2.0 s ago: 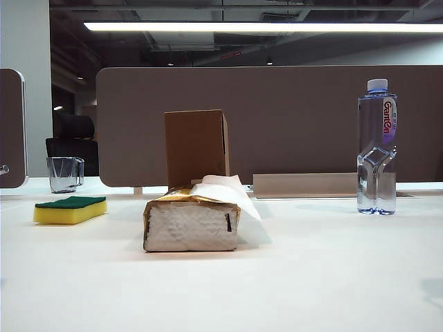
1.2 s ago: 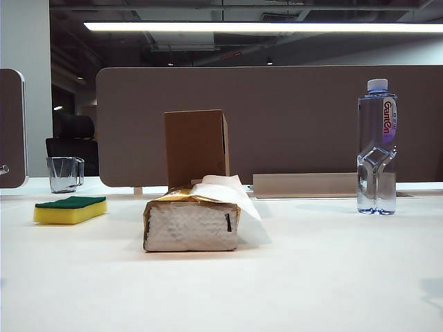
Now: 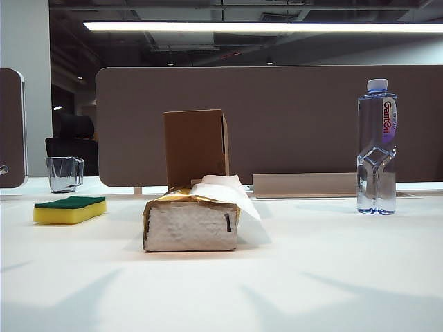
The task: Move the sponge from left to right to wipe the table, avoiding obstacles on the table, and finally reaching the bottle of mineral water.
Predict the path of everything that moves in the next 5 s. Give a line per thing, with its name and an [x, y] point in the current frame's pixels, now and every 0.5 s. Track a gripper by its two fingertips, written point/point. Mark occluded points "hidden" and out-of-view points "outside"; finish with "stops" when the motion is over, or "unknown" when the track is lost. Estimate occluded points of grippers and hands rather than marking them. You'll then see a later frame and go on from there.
robot's left gripper: outside outside [30, 30]/outside [39, 115]/[73, 84] [43, 167]/[78, 144] [41, 192]/[76, 171] [52, 200]/[86, 179] [56, 211]/[90, 192] [57, 211]/[92, 193] [64, 213]/[84, 203] [81, 212]/[82, 212]
robot's right gripper: outside outside outside outside outside outside/[329, 6] outside/[325, 20] outside/[324, 23] stops

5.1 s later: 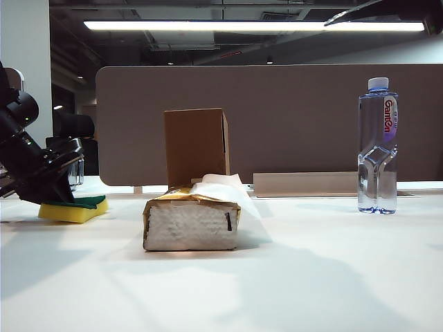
yellow and green sponge: [73, 209] [71, 210] [67, 211] [61, 214] [49, 220] [30, 230] [12, 239] [1, 249] [2, 258] [31, 262] [82, 267]
robot's left gripper: [81, 212]/[81, 212] [77, 217]/[77, 217] [73, 220]/[74, 220] [65, 226]/[66, 226] [51, 233]/[52, 232] [28, 244]/[29, 243] [8, 254]/[9, 254] outside outside [37, 272]/[38, 271] [91, 275]/[92, 275]
robot's right gripper: outside/[325, 25] outside/[325, 25] outside/[325, 25] outside/[324, 24] outside/[324, 23] outside/[337, 35] outside/[344, 31] outside/[353, 18] outside/[361, 5] outside outside

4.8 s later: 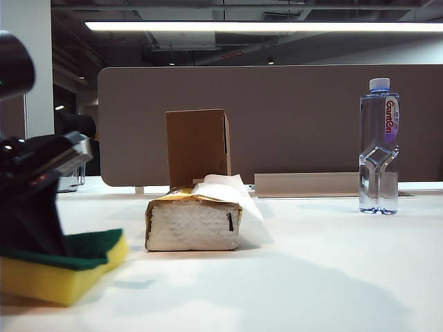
yellow and green sponge: [60, 266] [131, 268] [160, 273] [168, 273] [174, 273] stops
robot's left gripper: [73, 274]/[74, 273] [144, 278]/[145, 277] [170, 276]/[171, 276] [164, 276]/[179, 266] [161, 275]/[187, 258] [158, 272]/[195, 247] [149, 268]/[190, 242] [129, 214]/[166, 189] [59, 127]/[92, 107] [1, 36]/[47, 25] outside

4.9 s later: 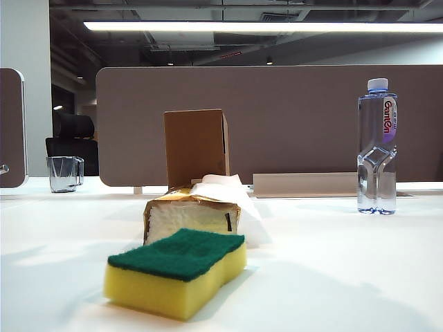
yellow and green sponge: [175, 273] [175, 273] [175, 273] [175, 273] [175, 273] [165, 272] [178, 264] [182, 263] [215, 260] [292, 257] [383, 255]
robot's right gripper: outside outside/[408, 44] [241, 85]/[307, 165] [199, 208]/[262, 263] [181, 233]/[240, 282] [176, 248]/[219, 282] [204, 276]/[209, 279] [209, 279]/[210, 279] [237, 282]/[238, 283] [317, 278]/[318, 278] [400, 277]/[401, 277]

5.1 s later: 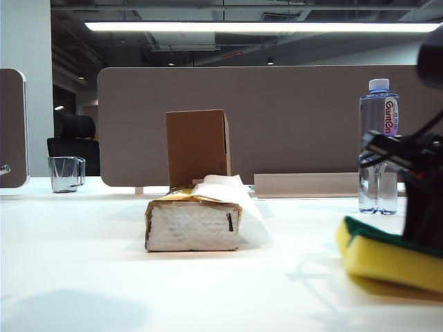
yellow and green sponge: [394, 255] [434, 253] hidden hidden hidden [442, 228] [432, 220] [417, 216] [413, 215] [412, 214] [401, 216]
robot's right gripper: [407, 277]/[408, 277] outside outside outside outside outside outside [421, 234]/[422, 234] [418, 233]/[419, 233] [415, 226]/[423, 229] [404, 217]/[433, 227]

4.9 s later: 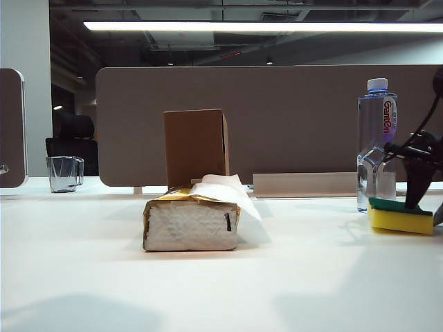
robot's right gripper: [405, 219]/[430, 228] [403, 204]/[435, 214] [405, 169]/[436, 180] [416, 89]/outside [430, 51]/outside [434, 44]/outside [440, 30]/outside outside outside outside outside

